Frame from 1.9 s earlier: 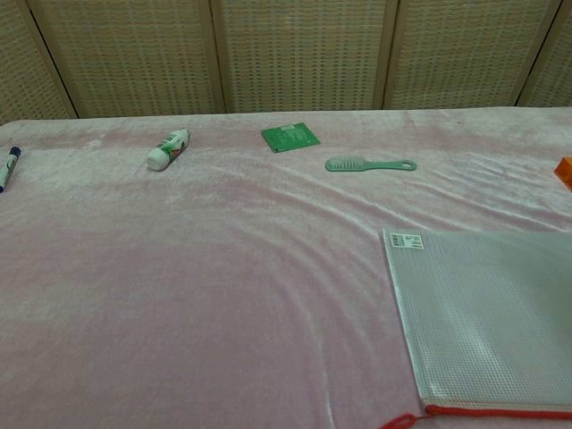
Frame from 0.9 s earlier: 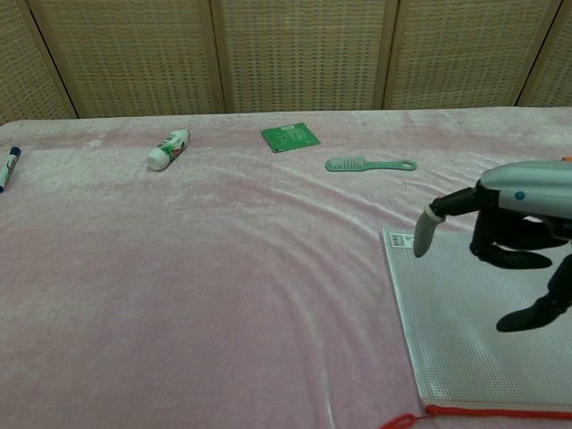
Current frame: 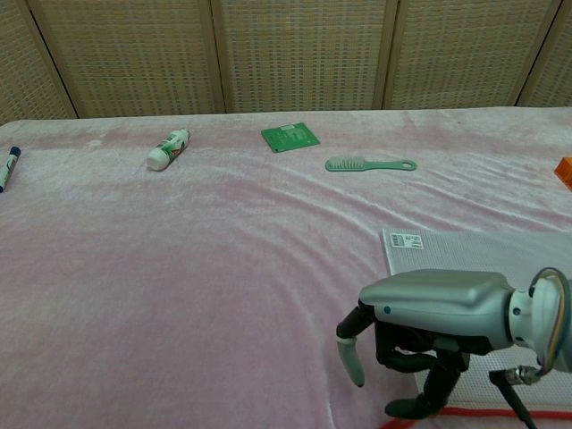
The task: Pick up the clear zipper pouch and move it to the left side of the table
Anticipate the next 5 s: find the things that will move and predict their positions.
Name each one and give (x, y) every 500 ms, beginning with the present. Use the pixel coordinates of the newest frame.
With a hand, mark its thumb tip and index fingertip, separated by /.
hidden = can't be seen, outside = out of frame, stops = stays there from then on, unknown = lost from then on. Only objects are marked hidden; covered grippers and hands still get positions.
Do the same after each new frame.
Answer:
clear mesh pouch with red zipper: (523, 317) (523, 317) (523, 317) (523, 317) (523, 317) (508, 307) (463, 297) (429, 305) (410, 311) stops
left robot hand: outside outside outside outside outside outside outside outside outside (159, 244)/(197, 160) (249, 234)/(278, 166)
right robot hand: (386, 410)/(360, 385) (391, 427)/(373, 408) (395, 427)/(377, 419) (388, 427)/(381, 425) (383, 427)/(382, 421) (366, 373)/(365, 363) (328, 230)/(330, 221) (300, 180)/(302, 171) (292, 157)/(297, 148) (305, 148)/(309, 139) (312, 142)/(316, 133)

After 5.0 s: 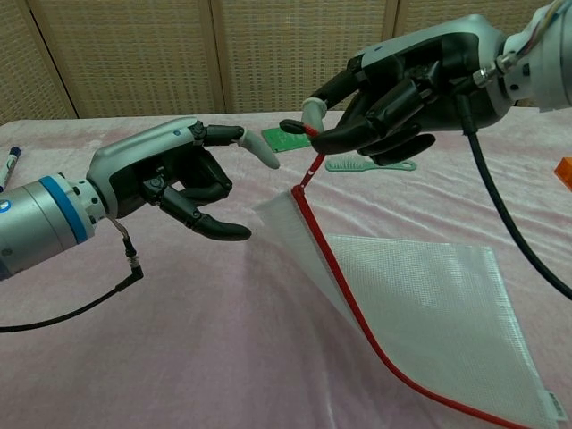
clear mesh pouch with red zipper: (412, 308) (415, 306) (418, 298) (413, 264) (374, 208) (345, 167) (313, 146) (301, 140) (299, 137) (301, 112) (295, 102)
left robot hand: (249, 234)/(278, 166) (286, 253)/(299, 201) (297, 208)/(296, 196) (303, 177)/(299, 167) (291, 141)/(285, 131) (283, 116)/(276, 105) (277, 103)/(270, 91) (273, 99)/(265, 88) (253, 66)/(245, 52) (233, 5)/(225, 0) (202, 1)/(194, 0)
right robot hand: (312, 142)/(316, 133) (318, 135)/(321, 126) (328, 138)/(331, 128) (333, 140)/(336, 131) (329, 154)/(332, 144) (326, 162)/(329, 152) (341, 148)/(344, 139) (359, 126)/(364, 117) (376, 123)/(382, 114) (399, 147)/(404, 138) (424, 175)/(427, 166)

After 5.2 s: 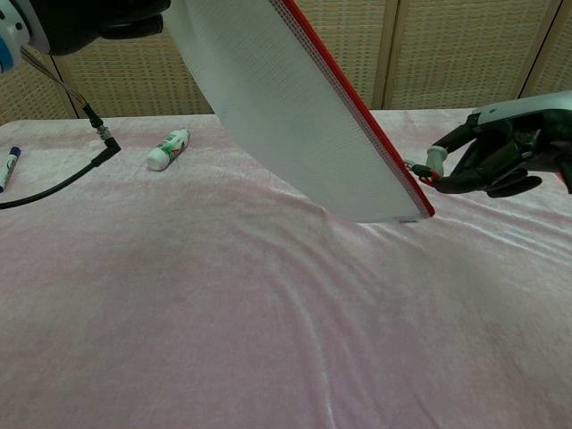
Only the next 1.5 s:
clear mesh pouch with red zipper: (293, 98) (287, 92) (284, 87) (235, 171)
left robot hand: (191, 0)/(183, 0) (171, 0)/(163, 0) (158, 0)/(151, 0) (157, 15)/(156, 0)
right robot hand: (433, 184)/(435, 175) (459, 197)/(459, 188) (476, 202)/(478, 193) (493, 216)/(467, 169)

